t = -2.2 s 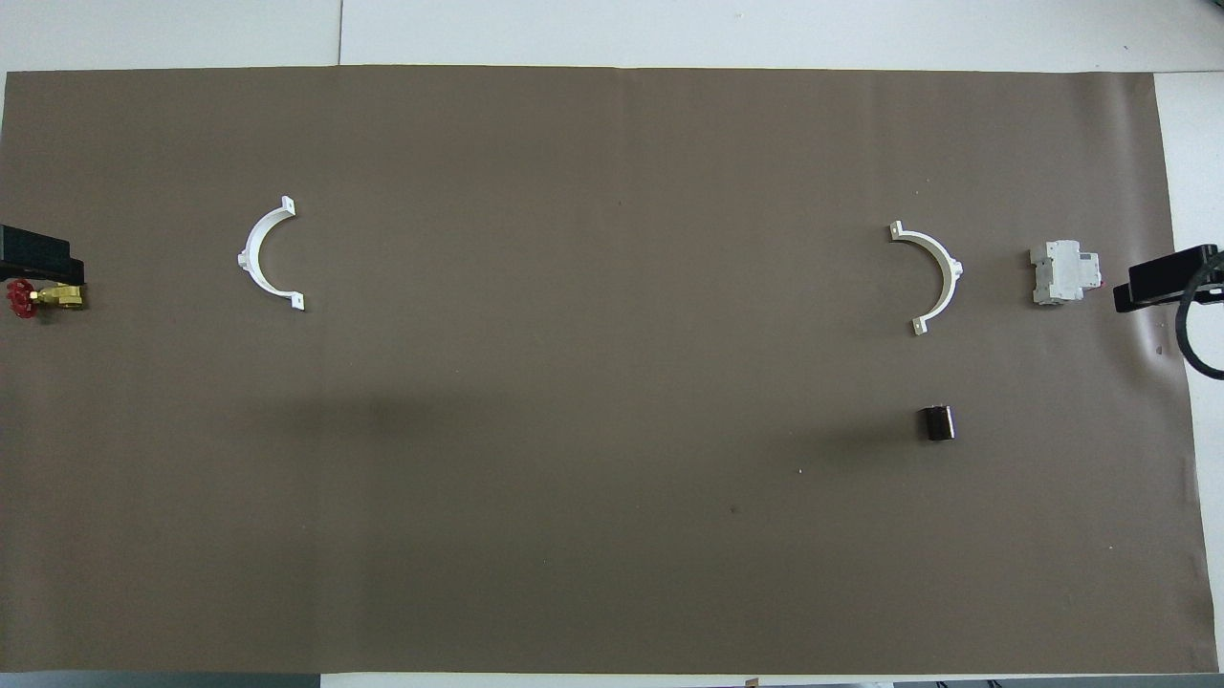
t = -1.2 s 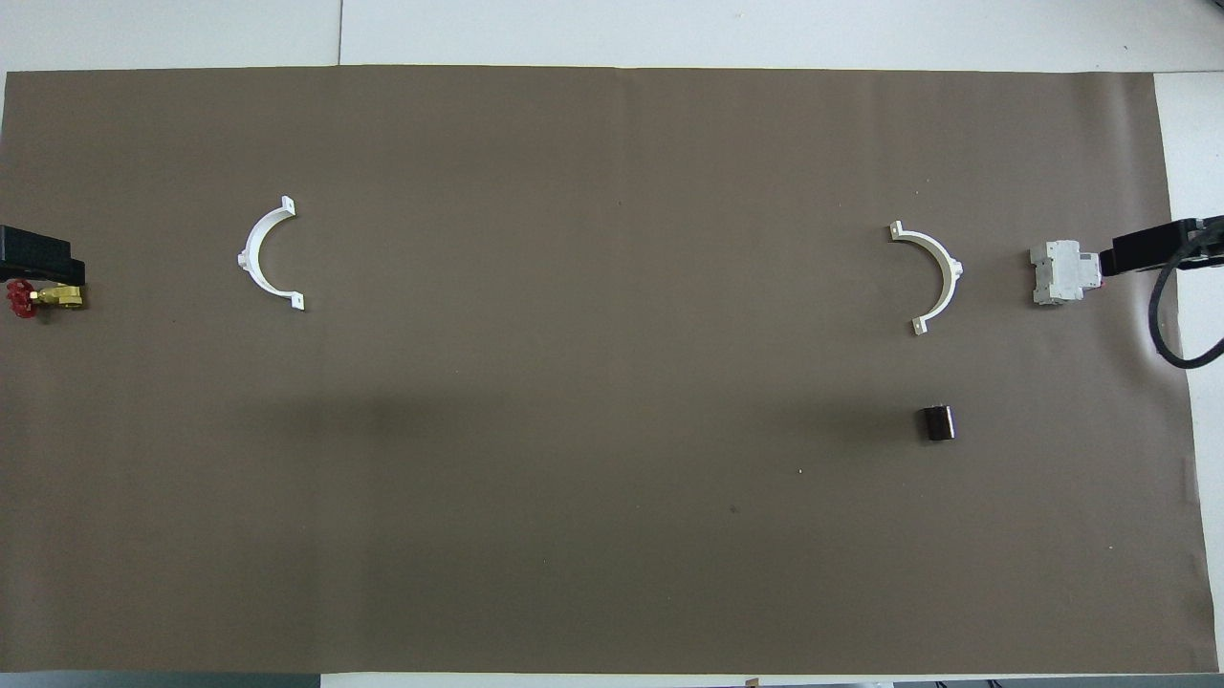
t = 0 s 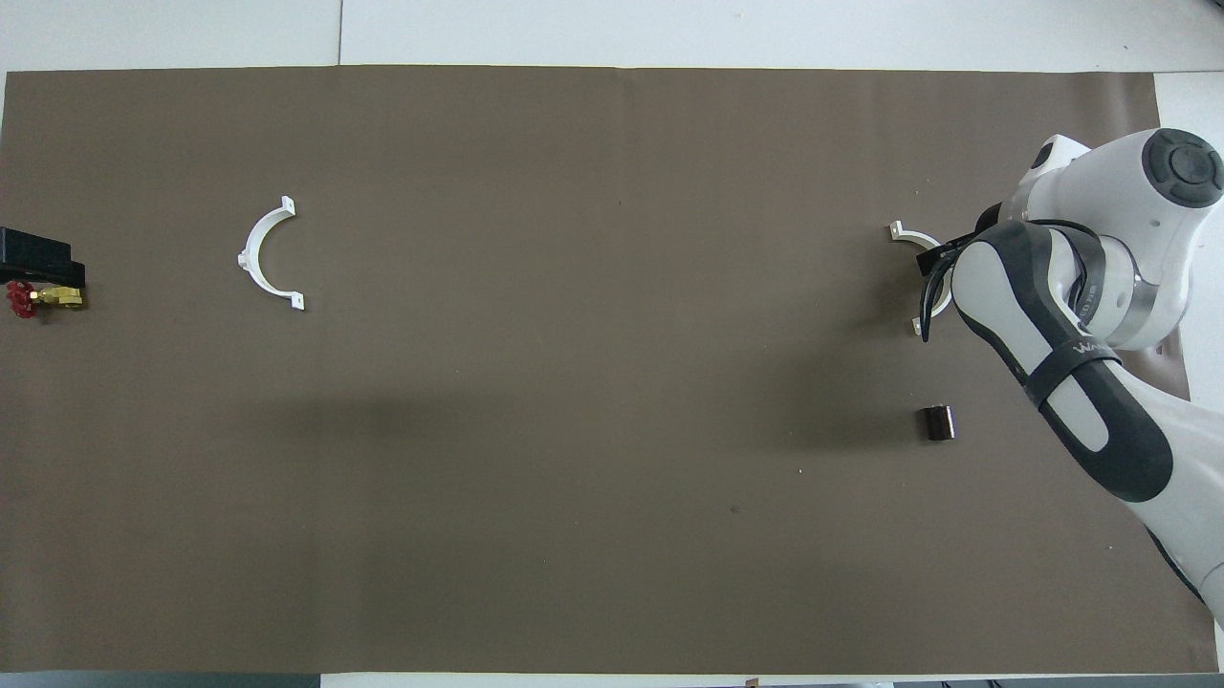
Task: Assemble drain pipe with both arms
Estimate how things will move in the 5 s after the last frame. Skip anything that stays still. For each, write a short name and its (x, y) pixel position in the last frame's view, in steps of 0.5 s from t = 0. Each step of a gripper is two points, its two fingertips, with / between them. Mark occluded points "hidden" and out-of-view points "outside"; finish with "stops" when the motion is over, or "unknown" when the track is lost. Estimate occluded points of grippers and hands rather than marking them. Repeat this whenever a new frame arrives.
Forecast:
white half-ring pipe clamp: (270, 254) (270, 254) (270, 254) (270, 254) (270, 254) (269, 257) (264, 257) (285, 252) (343, 252) (400, 252) (457, 258)
white half-ring pipe clamp: (930, 275) (930, 275) (930, 275) (928, 277) (924, 278) (843, 262) (677, 263) (578, 284) (576, 290) (573, 296) (574, 302)
robot's left gripper: (70, 275)/outside (79, 273)/outside (167, 257)/(79, 261) (233, 251)/(158, 254) (268, 261)/(202, 264) (259, 262)/(223, 265) (248, 261)/(233, 263) (221, 253)/(205, 255) (281, 243)/(265, 246) (374, 254)/(358, 257) (443, 264)/(428, 268)
robot's right gripper: (971, 250)/(924, 265) (971, 259)/(934, 270) (965, 262)/(935, 272) (961, 266)/(936, 274) (952, 268)/(938, 272) (914, 236)/(899, 240) (688, 270)/(671, 270) (610, 289)/(594, 289) (604, 306)/(589, 306) (611, 298)/(573, 299) (733, 235)/(658, 234)

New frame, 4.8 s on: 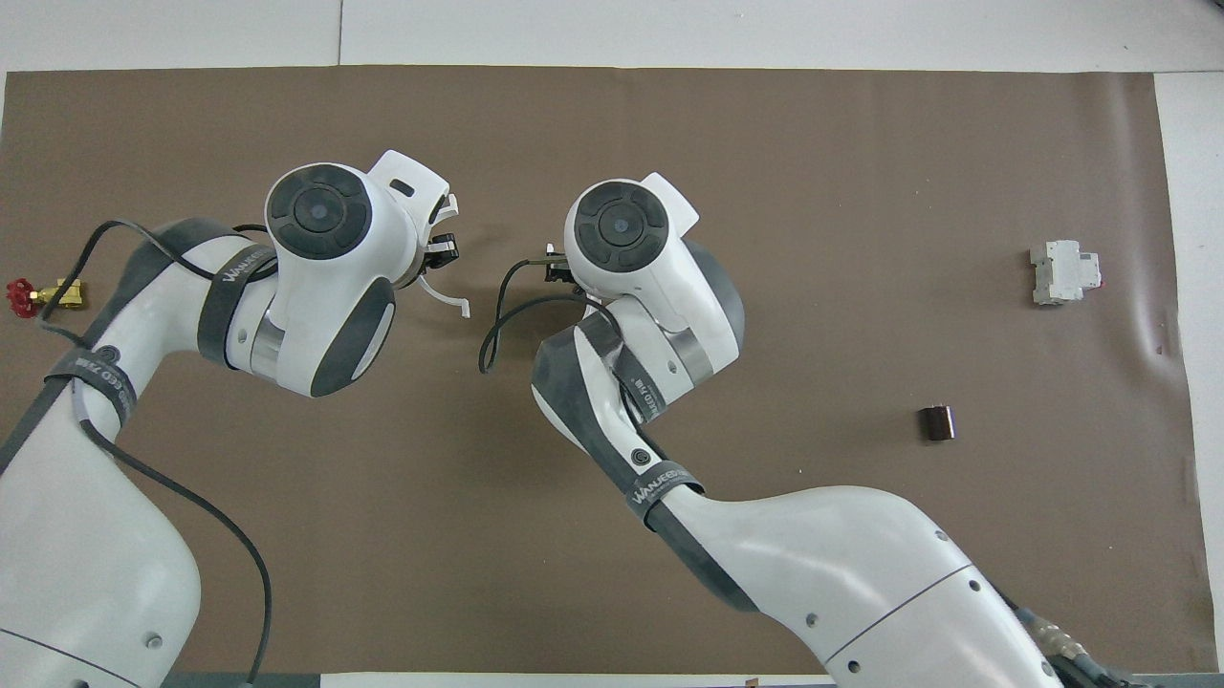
white half-ring pipe clamp: (434, 258) (482, 258) (502, 274) (508, 284) (510, 292) (514, 299) stops
robot's left gripper: (415, 264)/(399, 268) (466, 263)/(451, 267) (487, 279)/(472, 282) (493, 289)/(479, 292) (497, 293)/(482, 295) (501, 301)/(486, 303) (501, 302)/(487, 303) (520, 311)/(477, 315) (501, 274)/(431, 285) (375, 242)/(299, 256) (200, 241)/(110, 252)
robot's right gripper: (642, 275)/(575, 274) (871, 212)/(789, 210) (1078, 250)/(980, 243) (1149, 308)/(1052, 305) (1147, 312)/(1053, 312) (1145, 306)/(1052, 307) (1155, 303)/(1060, 307) (1186, 300)/(1090, 304) (1222, 293)/(1120, 298) stops

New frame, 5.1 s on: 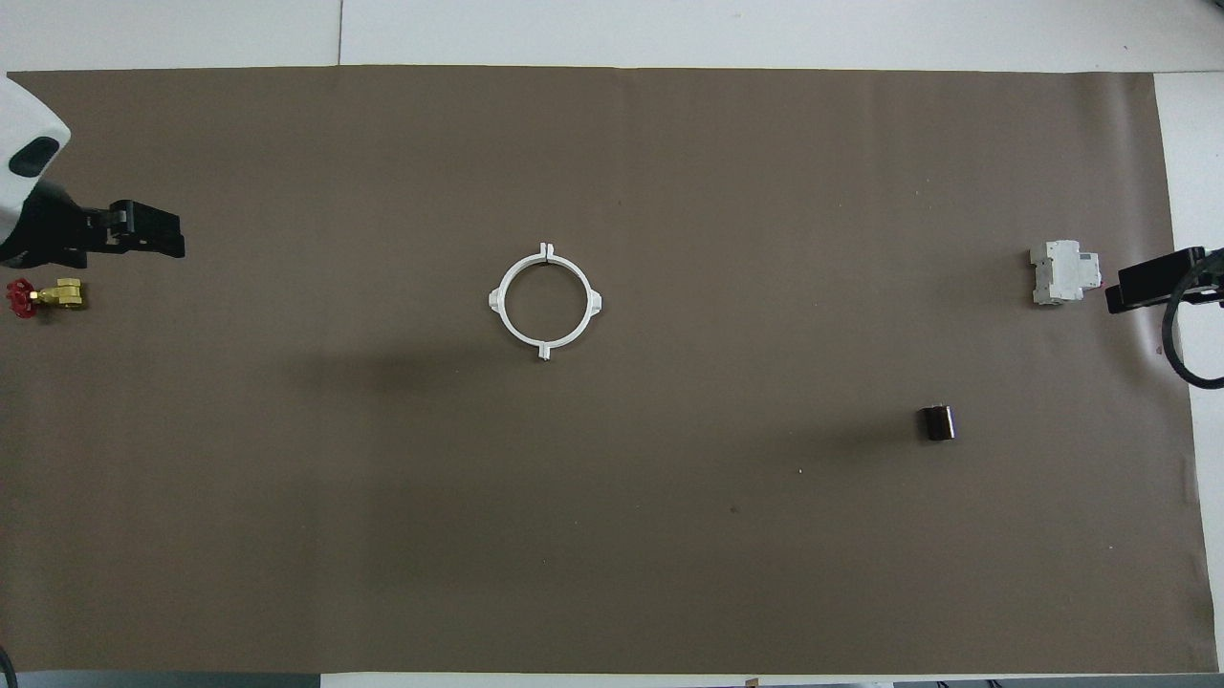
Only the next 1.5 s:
robot's left gripper: (166, 246)/(72, 257) (59, 280)/outside (29, 306)/outside (31, 290)/outside

